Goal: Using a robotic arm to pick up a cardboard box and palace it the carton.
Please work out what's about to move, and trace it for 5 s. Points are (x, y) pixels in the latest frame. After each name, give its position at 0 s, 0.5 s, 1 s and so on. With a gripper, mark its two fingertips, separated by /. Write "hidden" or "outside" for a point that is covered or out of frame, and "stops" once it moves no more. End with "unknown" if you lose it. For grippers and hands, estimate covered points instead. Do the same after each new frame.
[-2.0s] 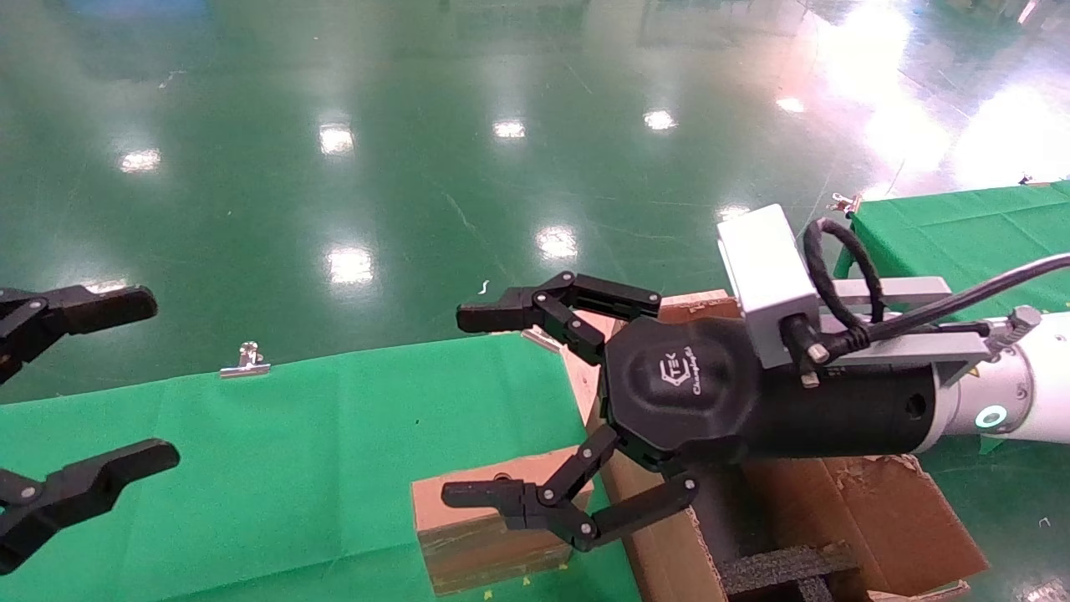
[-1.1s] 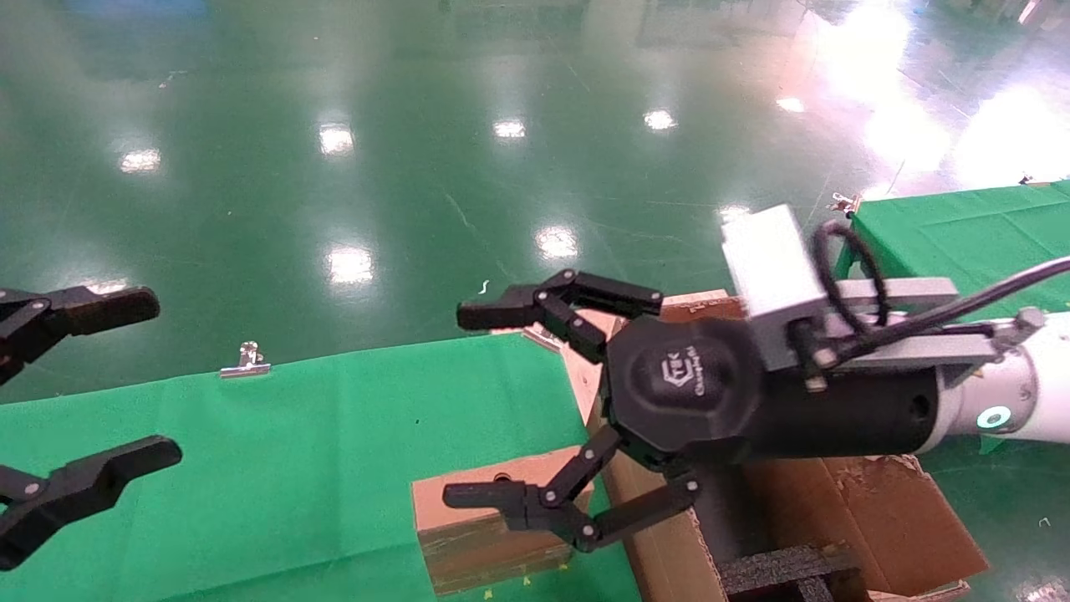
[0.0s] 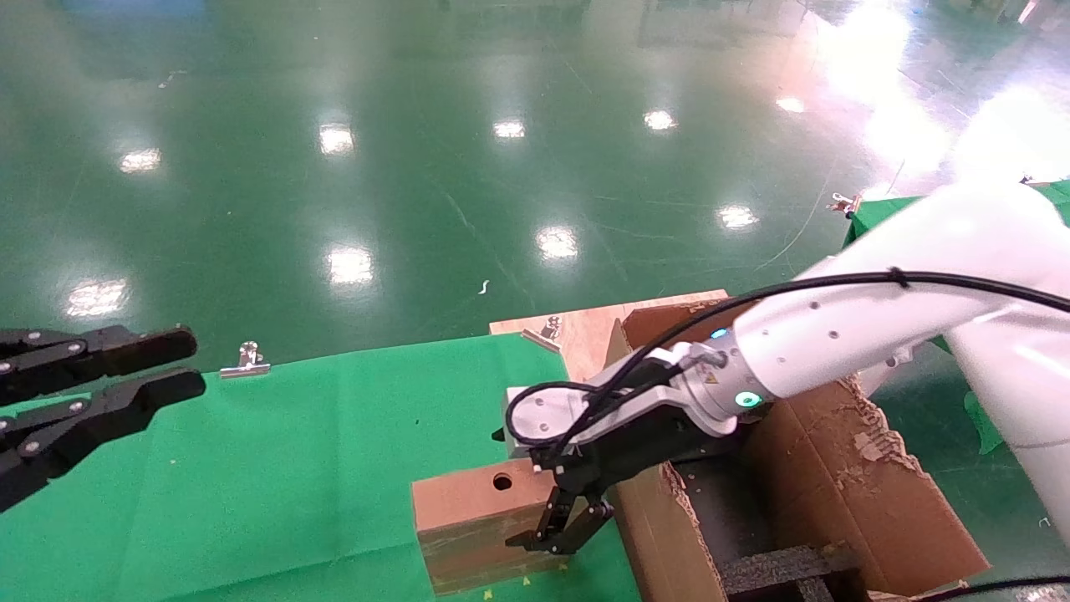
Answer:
small cardboard box with hole: (500, 518) (500, 518) (500, 518) (498, 498) (493, 447) (502, 379) (533, 284) (710, 308) (822, 355) (828, 365) (831, 413)
robot's left gripper: (53, 411)/(45, 367) (54, 394)/(51, 381) (53, 408)/(46, 369) (40, 444)/(25, 345) (20, 473)/(0, 331) (13, 481)/outside stops
robot's right gripper: (514, 536)/(502, 453) (534, 540)/(515, 461) (531, 538)/(514, 464) (524, 528)/(512, 478) (514, 476)/(510, 454) (523, 310)/(522, 294) (579, 253)/(579, 237) (750, 270)/(753, 255) (859, 339)/(862, 325) (859, 349)/(863, 336) (855, 382)/(863, 374)

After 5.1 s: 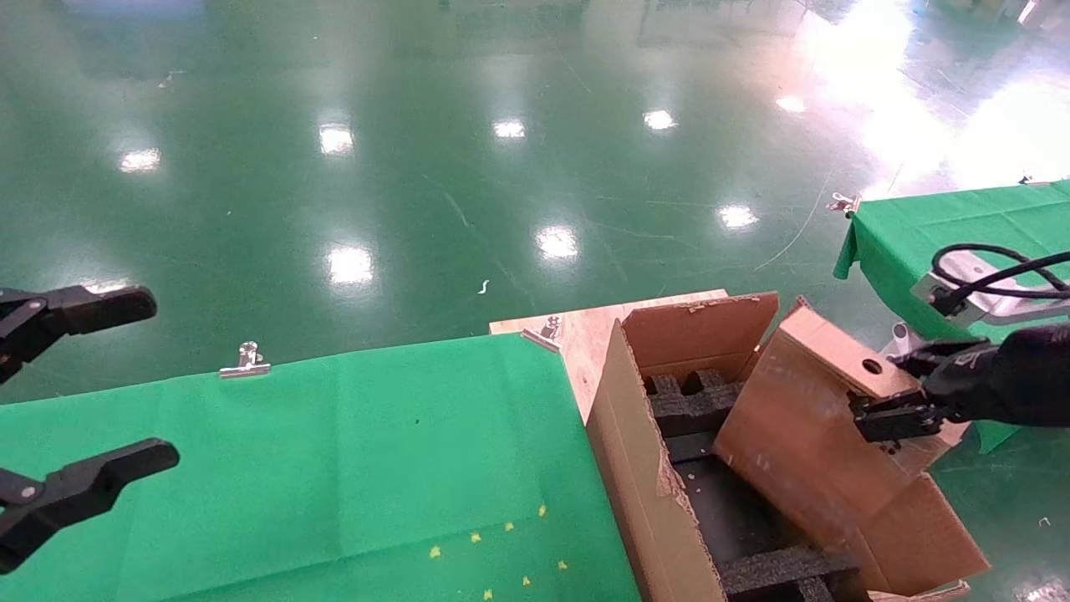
small cardboard box with hole: (833, 425) (856, 444) (868, 447) (866, 438) (861, 429) (842, 437) (828, 452) (814, 466) (805, 477) (798, 486) (790, 489)
robot's right gripper: (856, 390)/(864, 382) (881, 407)/(891, 402) (886, 411)/(896, 407) (893, 401)/(903, 398) (875, 399)/(886, 397) (854, 409)/(864, 407) (837, 433)/(846, 432) (814, 459)/(823, 457) (799, 485)/(807, 482) (794, 496)/(802, 494) (794, 490)/(809, 486)

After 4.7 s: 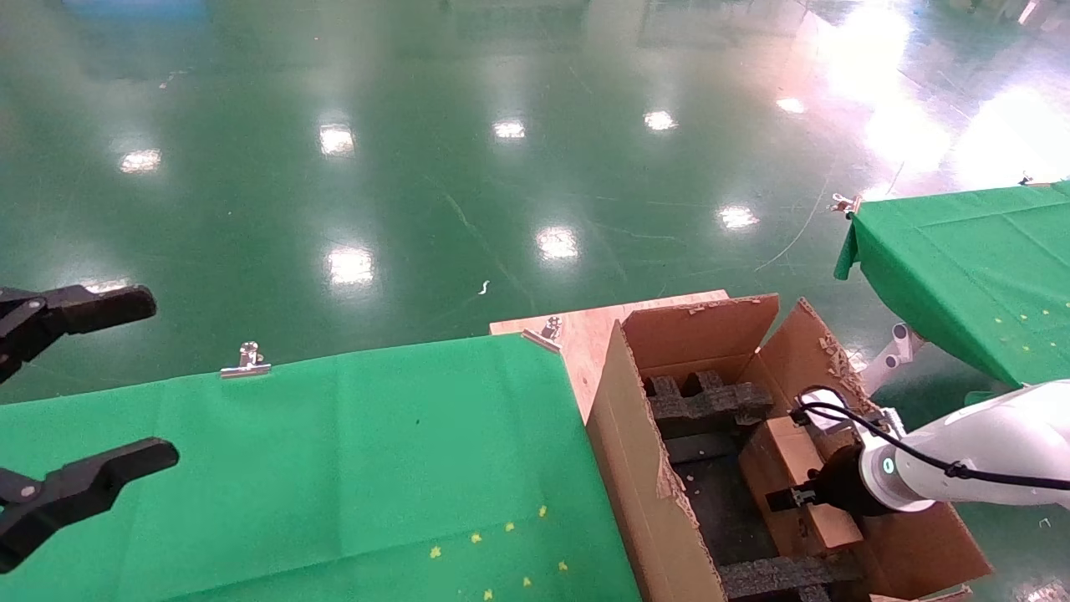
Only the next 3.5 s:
small cardboard box with hole: (797, 488) (784, 489) (775, 491) stops
robot's right gripper: (794, 496)/(804, 493) (793, 482)/(815, 476) (778, 438)/(822, 427) (730, 313)/(785, 301) (710, 277)/(767, 265) (660, 320)/(711, 301) (580, 375)/(621, 340) (508, 421)/(538, 358)

